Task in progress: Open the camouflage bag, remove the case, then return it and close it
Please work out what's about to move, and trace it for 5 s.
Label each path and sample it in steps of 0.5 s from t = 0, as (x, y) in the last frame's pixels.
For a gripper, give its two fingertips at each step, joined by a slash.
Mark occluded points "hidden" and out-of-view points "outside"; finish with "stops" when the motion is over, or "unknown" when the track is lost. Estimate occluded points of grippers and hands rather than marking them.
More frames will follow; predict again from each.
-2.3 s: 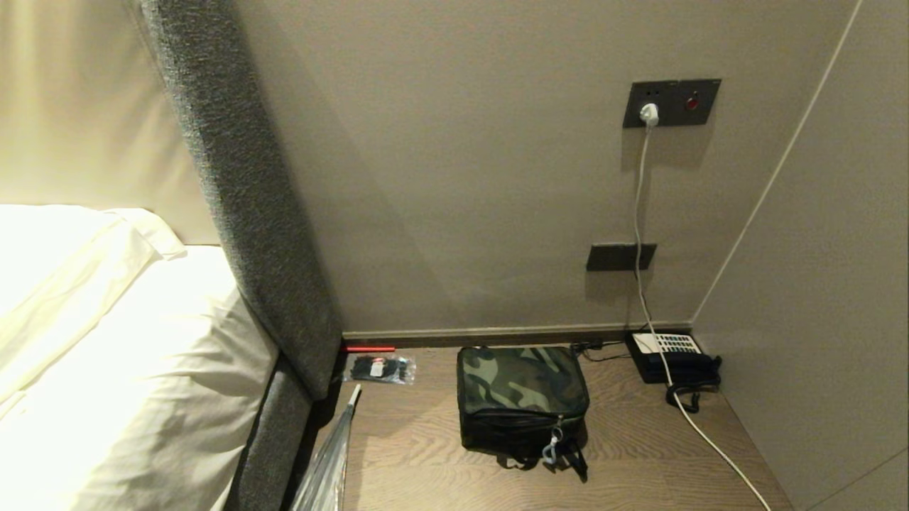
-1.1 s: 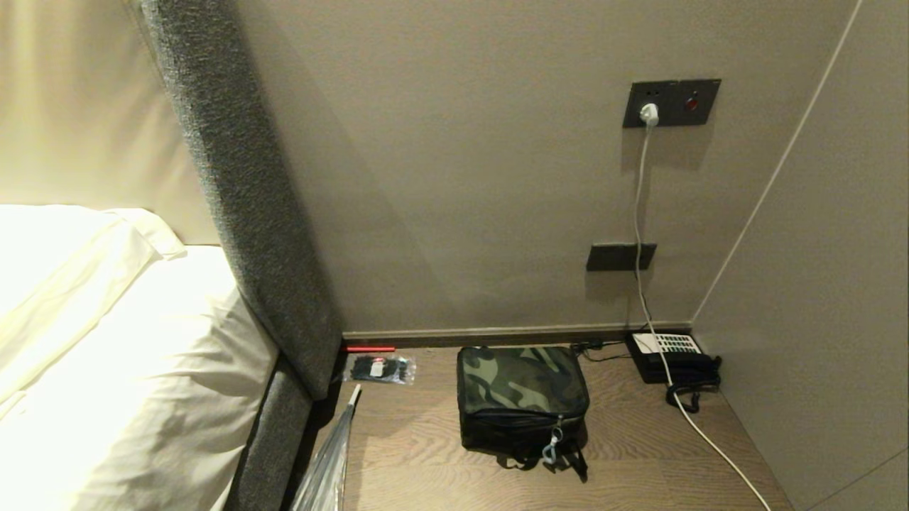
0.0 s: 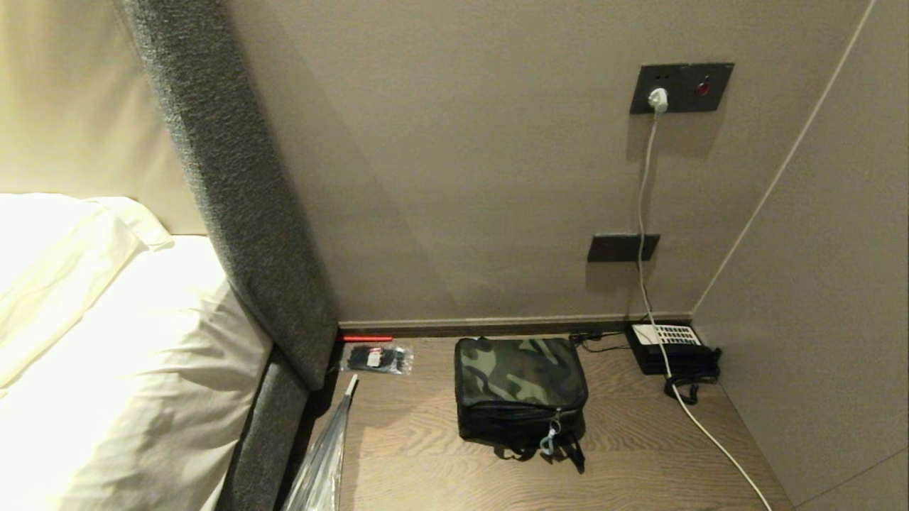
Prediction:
camouflage bag: (520, 393) (500, 393) (493, 405) (491, 398) (490, 391) (500, 386) (520, 396) (526, 411) (528, 410) (530, 405) (533, 386)

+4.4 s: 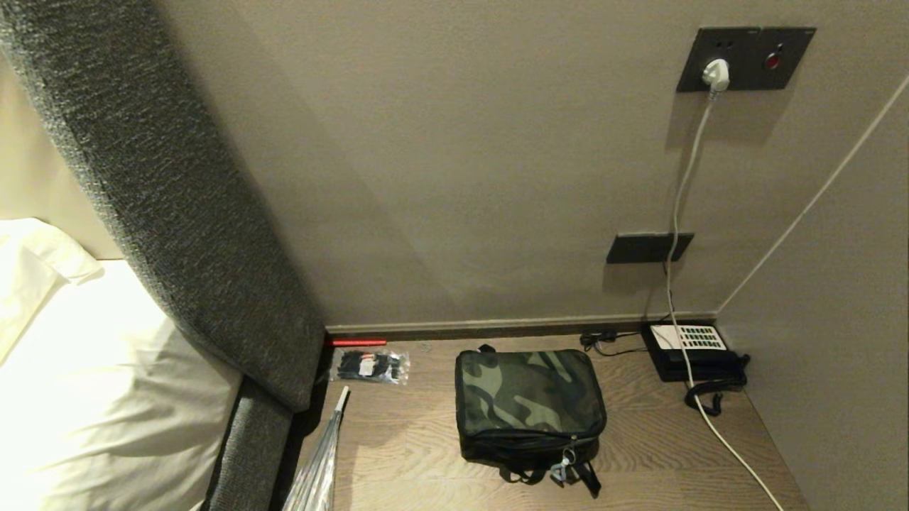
camouflage bag: (530, 409) (532, 390) (535, 371) (538, 353) (542, 336) (547, 320) (552, 313) (555, 297) (552, 257) stops

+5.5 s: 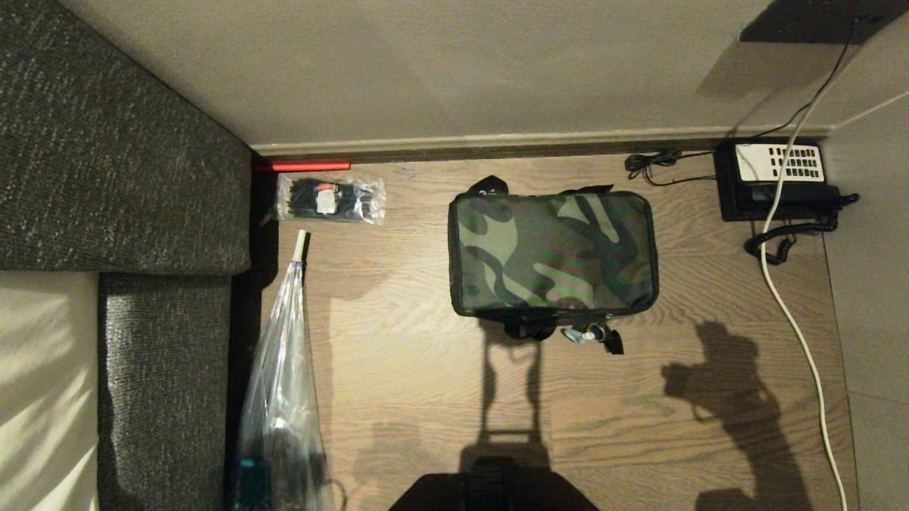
robot's right gripper: outside (671, 372)/(672, 372) (574, 357)/(601, 363) (554, 348)/(595, 355) (559, 340)/(606, 344) (553, 324)/(600, 333) (553, 329)/(601, 338) (565, 337)/(593, 342) (579, 340)/(580, 340) (582, 345)/(583, 345) (576, 353)/(591, 351)

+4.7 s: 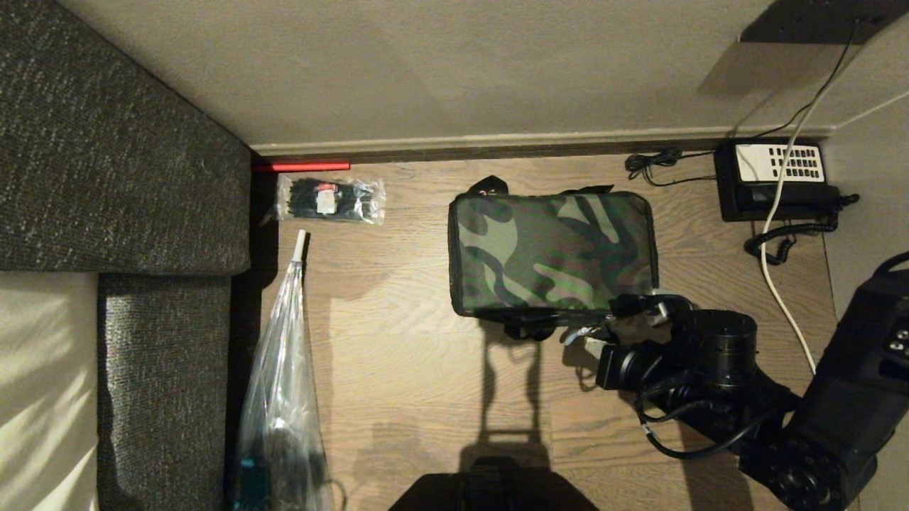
robot's right gripper: (584, 349)/(585, 349) (567, 352)/(594, 349) (563, 331)/(603, 332) (562, 330)/(607, 332) (566, 329)/(602, 332) (584, 333)/(586, 333) (587, 342)/(589, 342) (592, 355)/(593, 355) (600, 340)/(602, 340) (610, 324)/(611, 324) (608, 329)/(609, 329)

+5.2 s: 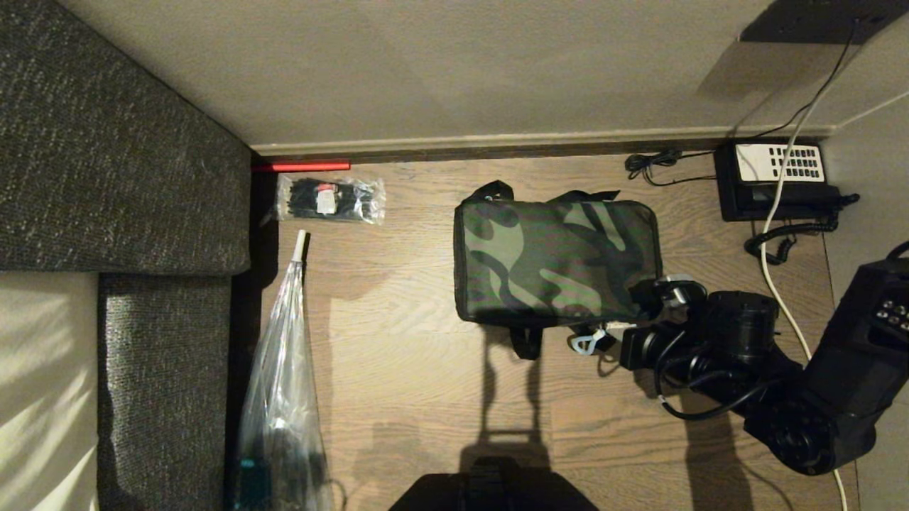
robot's right gripper: (605, 330)/(606, 330) (597, 348)/(619, 342) (596, 356)/(633, 345) (582, 346)/(619, 343) (576, 339)/(611, 338) (571, 336)/(610, 335) (558, 334)/(597, 337) (562, 329)/(602, 331) (561, 333)/(600, 335) (551, 337)/(591, 340) (551, 335)/(591, 338)

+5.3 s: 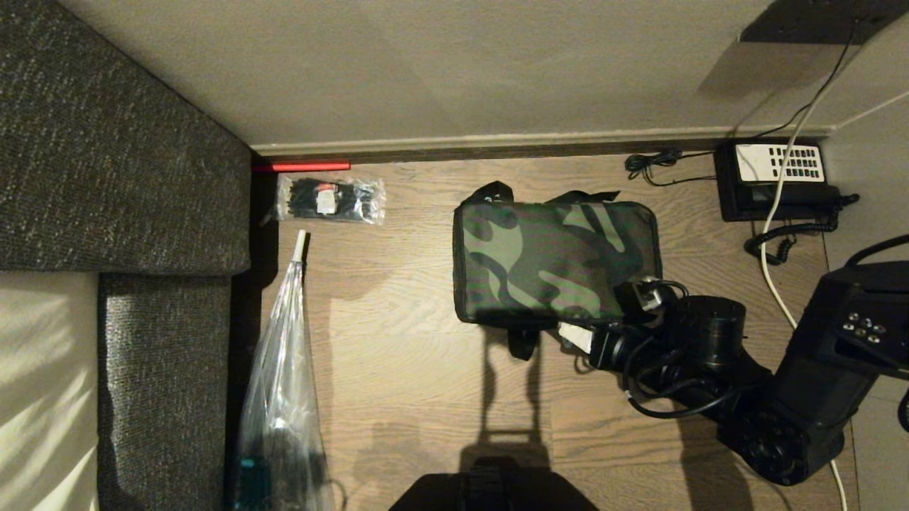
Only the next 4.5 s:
robot's right gripper: (557, 335)/(585, 336) (572, 336)/(573, 336) (582, 351)/(582, 351) (602, 351)/(603, 350) (620, 354)/(621, 353) (636, 349)/(637, 349) (642, 348)/(643, 347) (645, 345)/(646, 345) (650, 335)/(651, 335) (664, 338)/(665, 338)

